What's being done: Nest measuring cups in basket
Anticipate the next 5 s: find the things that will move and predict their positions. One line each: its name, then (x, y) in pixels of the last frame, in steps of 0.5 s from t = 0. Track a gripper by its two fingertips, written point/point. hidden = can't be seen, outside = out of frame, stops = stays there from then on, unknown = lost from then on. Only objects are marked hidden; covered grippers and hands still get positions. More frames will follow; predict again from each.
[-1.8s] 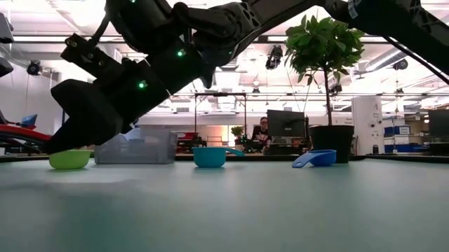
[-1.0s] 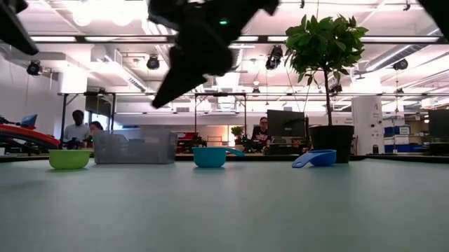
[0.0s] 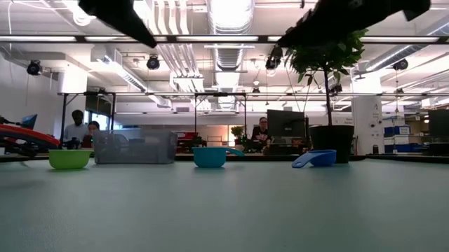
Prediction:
teal measuring cup: (213, 156) (213, 156) (213, 156) (213, 156) (213, 156) (213, 146) (185, 116) (116, 68) (67, 51) (48, 80) (30, 109)
robot's left gripper: (155, 46)/(155, 46) (197, 61)/(198, 60) (210, 119)/(210, 120) (212, 136)/(212, 141) (212, 149)/(212, 153) (212, 151)/(212, 151) (210, 105)/(210, 105) (150, 19)/(150, 19) outside outside outside
robot's right gripper: (272, 27)/(271, 28) outside outside/(314, 0) (315, 2)/(314, 3) (315, 5)/(314, 6) (315, 5)/(314, 6) (315, 4)/(314, 5) outside/(313, 0) stops

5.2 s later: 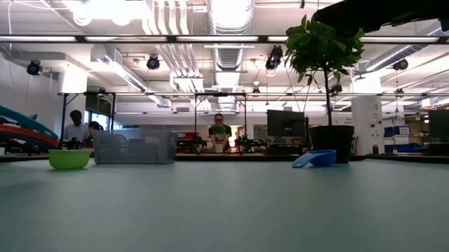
green measuring cup: (70, 159) (70, 159) (70, 159) (70, 159) (70, 159) (70, 159) (70, 159) (75, 159) (103, 131) (77, 95) (37, 59)
robot's left gripper: outside outside (42, 45)/(42, 45) (106, 75)/(106, 75) (99, 100)/(100, 101) (77, 136)/(79, 142) (79, 149)/(82, 153) (81, 155)/(81, 155) (98, 130)/(98, 130) (90, 74)/(90, 74) outside
robot's right gripper: outside outside outside outside (318, 4)/(317, 5) (320, 9)/(319, 10) stops

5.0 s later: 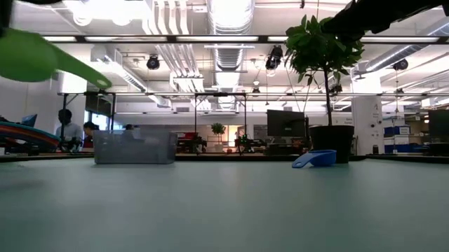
green measuring cup: (37, 59) (26, 83) (23, 99) (24, 114) (25, 125) stops
robot's left gripper: outside outside outside outside outside (38, 43)/(28, 42) (192, 51)/(190, 51) (238, 69)/(239, 69) (225, 35)/(225, 35) outside (189, 8)/(190, 8)
robot's right gripper: (320, 10)/(319, 11) (320, 10)/(319, 11) (319, 9)/(318, 10) (319, 9)/(318, 10) (319, 9)/(318, 10) (319, 9)/(318, 10) outside (336, 16)/(335, 17) (334, 82)/(334, 83) (333, 124)/(333, 124) (313, 133)/(313, 133)

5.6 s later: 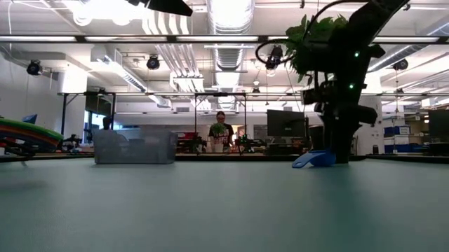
blue measuring cup: (317, 158) (317, 156) (307, 138) (257, 92) (225, 52) (206, 38) (195, 40) (191, 41) (186, 34) (123, 22) (22, 4)
robot's left gripper: (188, 12)/(189, 12) (187, 16)/(188, 16) (178, 24)/(178, 25) (159, 2)/(159, 1) outside outside (171, 5)/outside (172, 2)/(172, 1) outside outside outside
robot's right gripper: (320, 146)/(316, 142) (323, 158)/(323, 157) (298, 137)/(298, 137) (243, 76)/(243, 76) (212, 27)/(212, 27) (182, 29)/(182, 29) (172, 32)/(172, 32) (176, 36)/(177, 36) (167, 30)/(180, 31) outside outside

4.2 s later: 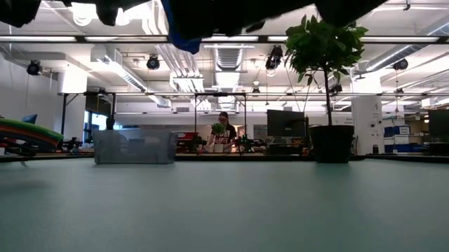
blue measuring cup: (182, 29) (83, 17) (22, 4) hidden (12, 29) (14, 44) (16, 49) (18, 55) (26, 102) (29, 121) (29, 121)
robot's left gripper: outside outside outside outside outside outside outside outside (28, 44)/(18, 30) outside outside
robot's right gripper: (171, 19)/(184, 19) outside (221, 3)/(222, 11) (224, 3)/(225, 10) (224, 3)/(225, 10) (223, 2)/(224, 9) (223, 2)/(224, 9) (223, 2)/(224, 9) (223, 3)/(224, 9) (228, 13)/(229, 20) (297, 61)/(298, 72)

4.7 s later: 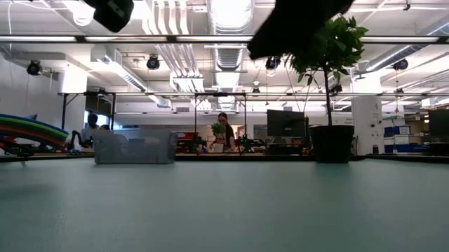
yellow measuring cup: hidden hidden hidden hidden hidden hidden hidden (366, 121) (283, 98) (200, 74) (200, 74)
robot's left gripper: outside outside outside outside outside outside outside outside outside outside (182, 67)/(165, 60)
robot's right gripper: (239, 31)/(241, 39) (399, 90)/(399, 101) outside outside outside outside outside (350, 60)/(350, 61) (229, 22)/(229, 23) (210, 17)/(210, 18) (209, 16)/(210, 18)

